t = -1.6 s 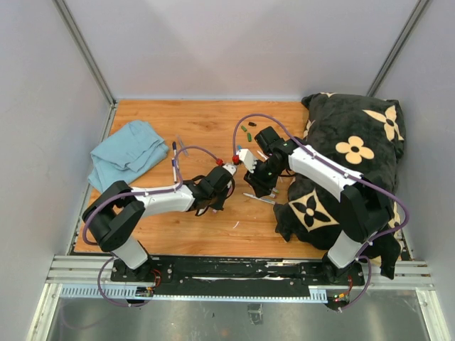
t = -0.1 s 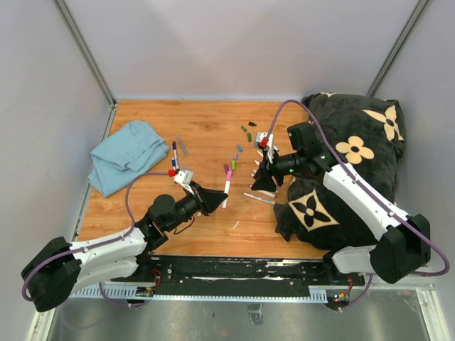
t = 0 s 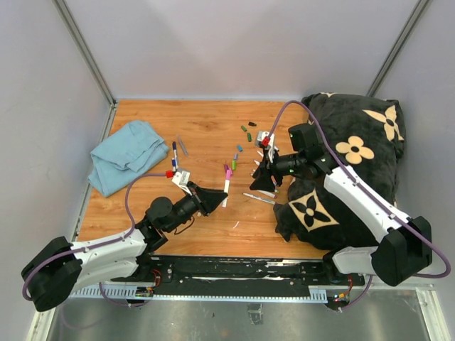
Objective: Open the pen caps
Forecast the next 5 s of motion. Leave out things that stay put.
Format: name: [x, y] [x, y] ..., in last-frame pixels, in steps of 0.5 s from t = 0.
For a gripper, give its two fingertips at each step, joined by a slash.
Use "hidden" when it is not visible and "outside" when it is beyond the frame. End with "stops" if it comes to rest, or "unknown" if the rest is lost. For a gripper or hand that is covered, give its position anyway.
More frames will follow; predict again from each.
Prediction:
white marker with pink tip: [226, 192] [225, 189] [225, 186] [228, 187] [231, 189] [236, 188] [239, 187] [240, 187] [241, 188] [245, 188] [248, 193]
pink pen cap: [228, 175] [226, 171] [224, 168] [227, 169] [230, 171] [235, 171] [237, 170] [238, 170] [237, 172] [240, 173] [240, 179]
robot's left gripper: [225, 192]/[227, 193] [225, 189]/[226, 190] [224, 185]/[225, 186] [228, 187]/[229, 188] [231, 189]/[232, 190] [237, 189]/[238, 190] [237, 187]/[238, 188] [241, 188]/[242, 188] [241, 188]/[242, 189] [229, 188]/[239, 197] [217, 179]/[227, 191]
robot's right gripper: [250, 187]/[253, 177] [247, 185]/[250, 175] [242, 182]/[246, 171] [242, 186]/[246, 170] [241, 185]/[245, 171] [240, 182]/[245, 171] [239, 181]/[242, 173] [237, 182]/[238, 180] [236, 184]/[237, 183] [241, 183]/[242, 181] [243, 191]/[243, 189]

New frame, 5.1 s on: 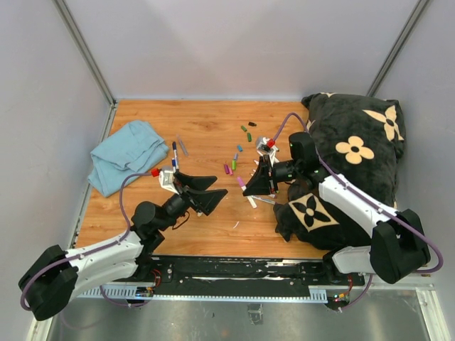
robot's left gripper: [216, 178]/[226, 189] [220, 180]/[228, 191] [225, 182]/[231, 192] [225, 181]/[230, 192] [225, 181]/[230, 191] [225, 180]/[230, 191] [225, 180]/[230, 191] [225, 180]/[229, 190] [233, 175]/[236, 181] [240, 178]/[242, 182] [243, 180]/[243, 181]

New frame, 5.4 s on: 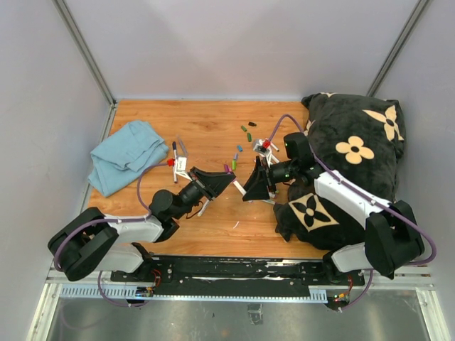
white marker with pink tip: [242, 190] [238, 188] [233, 185] [229, 185] [230, 190] [231, 194] [233, 194] [249, 200] [255, 203] stops
pink pen cap: [232, 180] [226, 177] [218, 176] [214, 175] [199, 164] [189, 158] [195, 162] hidden hidden [224, 182] [229, 178]
robot's left gripper: [234, 174]/[234, 174] [226, 170]/[226, 171] [217, 169]/[218, 169] [213, 169]/[214, 170] [211, 169]/[212, 169] [184, 152]/[184, 152] [188, 155]/[189, 155] [214, 180]/[215, 180] [220, 179]/[221, 178] [218, 180]/[225, 175] [213, 172]/[222, 168]
robot's right gripper: [243, 198]/[242, 191] [239, 193]/[238, 192] [234, 190]/[234, 189] [232, 190]/[232, 189] [231, 189]/[231, 188] [235, 201]/[235, 200] [237, 201]/[237, 199] [254, 202]/[254, 201] [262, 207]/[263, 206] [261, 209]/[263, 205] [260, 206]/[263, 200]

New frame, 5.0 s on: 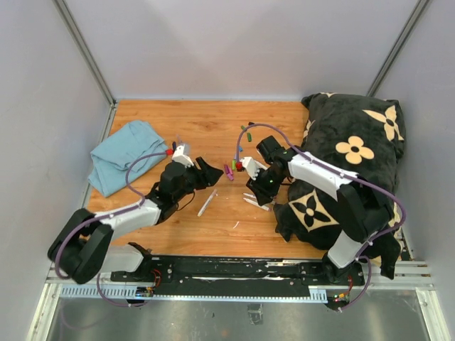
white marker with peach tip: [206, 204] [206, 204] [206, 204] [206, 204] [207, 203] [207, 203] [214, 199] [222, 194] [233, 190] [240, 188] [242, 189]
peach pen cap: [215, 192] [215, 192] [215, 192] hidden hidden hidden hidden [224, 176] [233, 171] [240, 169] [239, 170]
robot's left gripper: [211, 173]/[222, 170] [200, 189]/[214, 191] [195, 201]/[211, 202] [201, 205]/[208, 206] [202, 204]/[209, 205] [205, 204]/[208, 205] [208, 206]/[210, 206] [221, 195]/[222, 195] [232, 191]/[233, 191] [240, 189]/[242, 189] [241, 190]/[244, 190]
robot's right gripper: [259, 204]/[262, 198] [257, 201]/[259, 194] [256, 202]/[258, 194] [256, 202]/[257, 195] [255, 202]/[257, 195] [254, 203]/[255, 196] [251, 196]/[253, 189] [246, 192]/[251, 180] [242, 182]/[246, 174] [238, 184]/[240, 179] [237, 184]/[238, 184]

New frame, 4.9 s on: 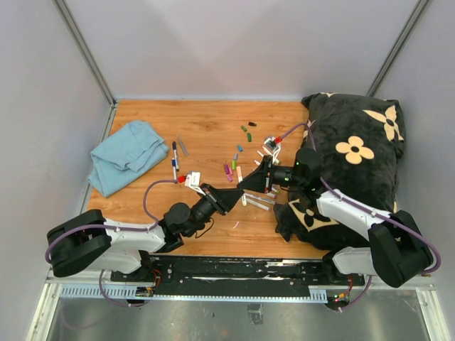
white marker with peach tip: [242, 188] [244, 194] [246, 199] [247, 201] [247, 201] [247, 202] [247, 201] [245, 194] [242, 193] [252, 210] [255, 212]
peach pen cap: [239, 169] [237, 177] [236, 185] [237, 188] [237, 188] hidden hidden hidden hidden hidden hidden
robot's left gripper: [241, 189]/[243, 190] [225, 192]/[237, 202] [211, 182]/[222, 193] [220, 179]/[229, 187] [234, 183]/[238, 186] [240, 183]/[242, 186] [243, 185]/[243, 186] [235, 176]/[236, 176] [200, 134]/[200, 135] [201, 169]/[202, 168] [209, 191]/[210, 190]
robot's right gripper: [237, 184]/[238, 184] [238, 185]/[238, 184] [242, 198]/[242, 197] [243, 201]/[243, 200] [243, 201]/[242, 200] [242, 201]/[242, 200] [243, 202]/[242, 199] [241, 201]/[241, 199] [240, 200]/[240, 199] [255, 215]/[256, 213] [260, 217]/[260, 215]

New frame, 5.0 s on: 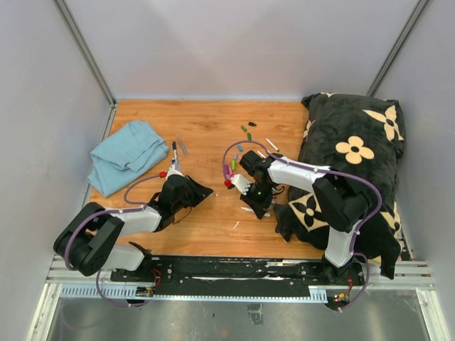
robot's left gripper: [210, 191]/[211, 190] [217, 191]/[219, 190] [218, 190]/[223, 186] [215, 188]/[221, 183] [203, 185]/[211, 183] [180, 183]/[200, 181] [167, 183]/[190, 179] [165, 183]/[187, 178] [165, 182]/[186, 176] [171, 167]/[179, 164] [171, 171]/[178, 169]
robot's right gripper: [259, 217]/[260, 215] [259, 217]/[260, 215] [259, 218]/[260, 214] [258, 216]/[260, 212] [254, 211]/[256, 205] [254, 203]/[255, 197] stops

